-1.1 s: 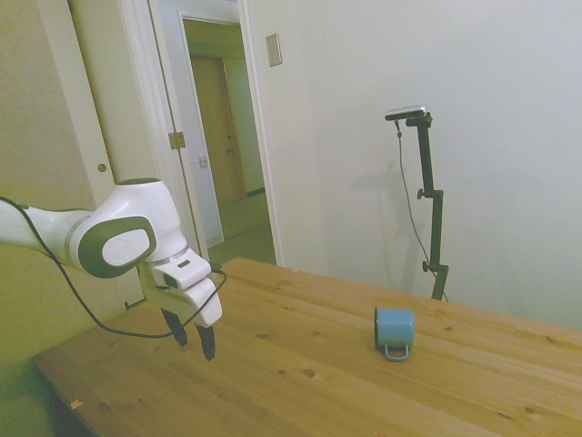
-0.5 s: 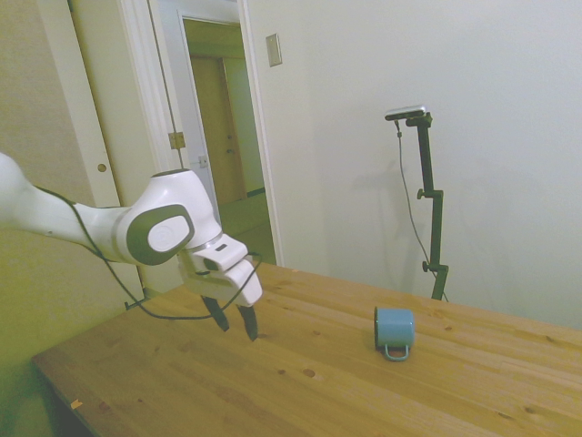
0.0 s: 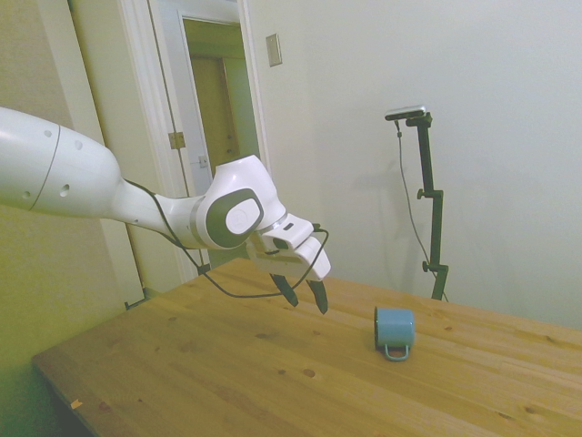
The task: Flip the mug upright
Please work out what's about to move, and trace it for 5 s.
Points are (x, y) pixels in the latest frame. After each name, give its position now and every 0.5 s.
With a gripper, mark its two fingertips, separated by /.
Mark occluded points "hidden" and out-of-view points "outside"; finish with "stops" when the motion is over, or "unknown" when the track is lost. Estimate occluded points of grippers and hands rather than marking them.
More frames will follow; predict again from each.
blue enamel mug: (394, 330) (394, 330) (394, 330) (394, 330) (394, 330) (394, 330) (394, 330) (394, 330) (394, 330) (397, 323) (367, 290)
gripper: (324, 309)/(297, 302) (363, 305)/(333, 306) (376, 297)/(349, 308) (381, 297)/(357, 314) (391, 302)/(369, 321) (402, 304)/(381, 323) (409, 299)/(389, 319) (408, 301)/(391, 319) (405, 309)/(395, 320) (402, 306)/(401, 307) (382, 278)/(382, 278)

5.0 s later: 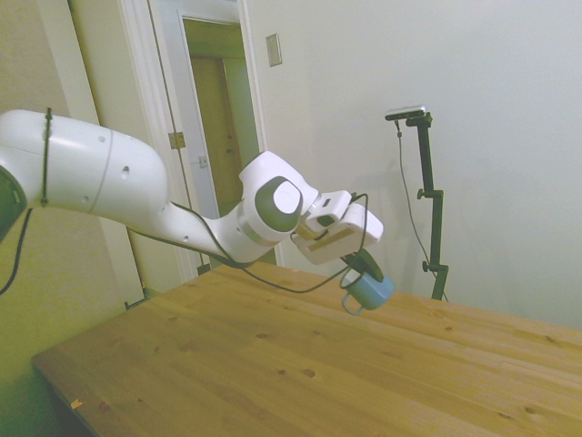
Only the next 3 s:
blue enamel mug: (367, 290) (317, 301) (277, 314) (276, 324) stops
gripper: (382, 278)/(382, 278) (311, 292)/(311, 292) (293, 316)/(293, 316) (293, 324)/(293, 324) (289, 322)/(289, 322) (289, 319)/(289, 319) (303, 299)/(289, 296)

